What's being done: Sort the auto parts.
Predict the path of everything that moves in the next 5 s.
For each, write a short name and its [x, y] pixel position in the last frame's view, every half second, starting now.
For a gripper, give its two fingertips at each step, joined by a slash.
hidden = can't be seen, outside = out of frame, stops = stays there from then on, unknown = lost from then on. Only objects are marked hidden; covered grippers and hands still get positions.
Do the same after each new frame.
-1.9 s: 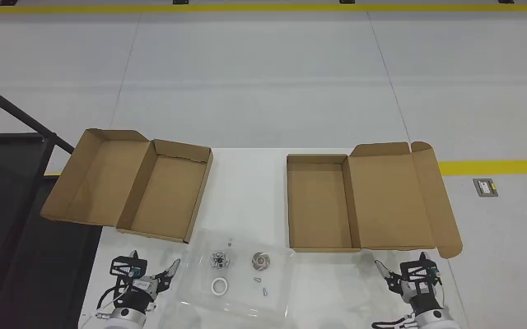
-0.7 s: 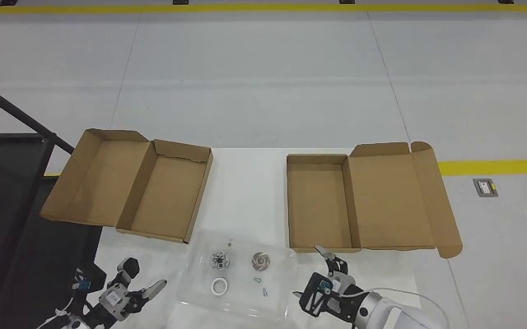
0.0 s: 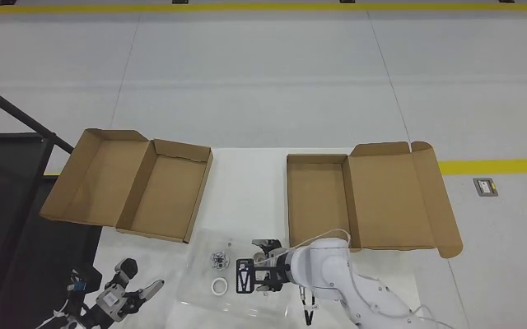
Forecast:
round metal flange: [261, 261] [261, 261] [261, 261] [262, 261] [262, 260] [261, 259] [254, 257] [245, 264] [260, 234] [298, 184] [315, 184]
robot's right gripper: [260, 291]/[260, 235] [255, 295]/[248, 240] [254, 279]/[249, 253] [261, 269]/[258, 245] [261, 267]/[258, 242] [262, 262]/[260, 247] [257, 257]/[256, 250] [240, 273]/[238, 265] [244, 253]/[244, 245] [297, 181]/[302, 175] [316, 183]/[320, 179]

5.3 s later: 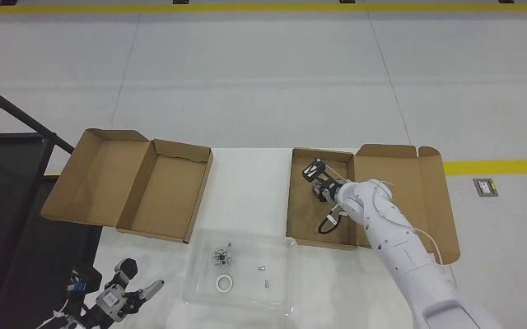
small metal screw: [261, 268] [261, 268] [261, 268] [261, 268] hidden hidden hidden hidden hidden [239, 248] [247, 236]
robot's right gripper: [319, 187]/[324, 183] [301, 189]/[327, 165] [271, 218]/[297, 173] [258, 244]/[273, 192] [257, 279]/[255, 225] [254, 289]/[248, 250] [258, 279]/[256, 257] [262, 277]/[261, 259] [258, 263]/[258, 262] [241, 246]/[241, 245] [238, 239]/[238, 239]

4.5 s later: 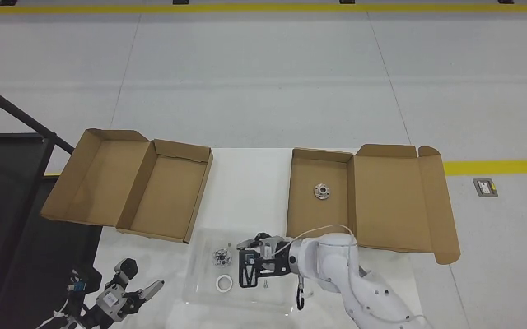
small metal screw: [239, 248] [247, 236] [257, 224] [268, 220] [280, 216] [291, 211] [302, 207] [314, 202] stops
robot's right gripper: [241, 246]/[241, 245] [238, 239]/[238, 239] [262, 228]/[262, 227] [274, 201]/[274, 200] [311, 208]/[311, 208] [323, 216]/[324, 216] [319, 216]/[329, 207] [289, 233]/[314, 196] [252, 290]/[265, 233] [248, 289]/[269, 237] [244, 286]/[274, 242]

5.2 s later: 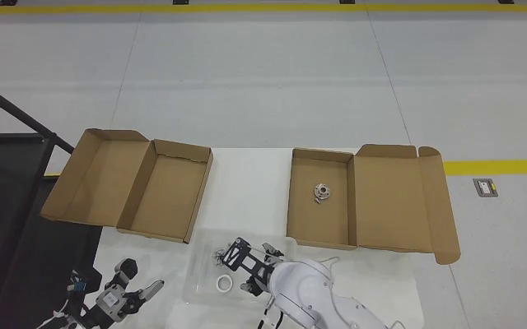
small metal screw: hidden hidden hidden hidden hidden hidden [265, 249] [271, 246] [304, 223] [326, 211] [329, 209]
robot's right gripper: [242, 287]/[273, 244] [251, 291]/[277, 269] [257, 286]/[275, 274] [260, 289]/[275, 278] [265, 278]/[266, 278] [260, 249]/[260, 248] [271, 245]/[272, 244] [267, 247]/[267, 246] [319, 206]/[320, 206] [330, 213]/[331, 213] [328, 211]/[337, 210]

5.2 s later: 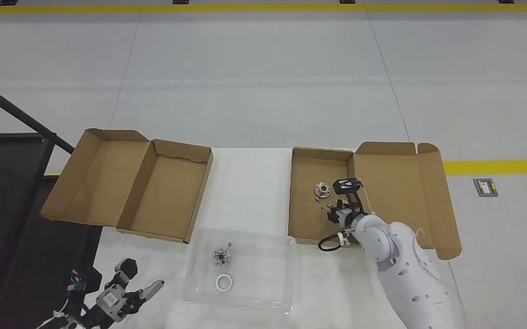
cylindrical metal part: [221, 257] [221, 257] [221, 257] [221, 257] [221, 257] [222, 257] [220, 253] [191, 234] [162, 220] [153, 200] [155, 186]
robot's left gripper: [128, 260]/[162, 282] [137, 254]/[175, 293] [193, 256]/[221, 310] [197, 252]/[226, 299] [209, 240]/[239, 278] [215, 243]/[238, 268] [222, 247]/[235, 264] [186, 222]/[204, 240] [146, 209]/[167, 224] [135, 191]/[157, 199] [143, 175]/[163, 178]
robot's right gripper: [323, 207]/[342, 205] [291, 228]/[327, 201] [291, 307]/[308, 245] stops

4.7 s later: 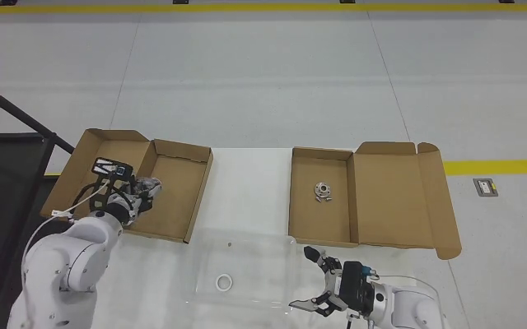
cylindrical metal part: [149, 187] [158, 186] [168, 186] [170, 188] hidden [170, 188] stops
robot's left gripper: [136, 181]/[158, 186] [149, 176]/[167, 179] [159, 180]/[177, 184] [147, 174]/[185, 181] [173, 183]/[210, 212] [210, 242]/[224, 301] [210, 242]/[224, 300] [210, 242]/[224, 301] [211, 244]/[225, 300] [220, 256]/[227, 286] [222, 264]/[228, 289]
robot's right gripper: [290, 305]/[308, 244] [290, 305]/[308, 244] [290, 305]/[308, 244] [290, 305]/[308, 244] [290, 305]/[308, 244] [290, 305]/[308, 244] [290, 305]/[308, 244] [290, 305]/[308, 244] [278, 304]/[294, 243] stops

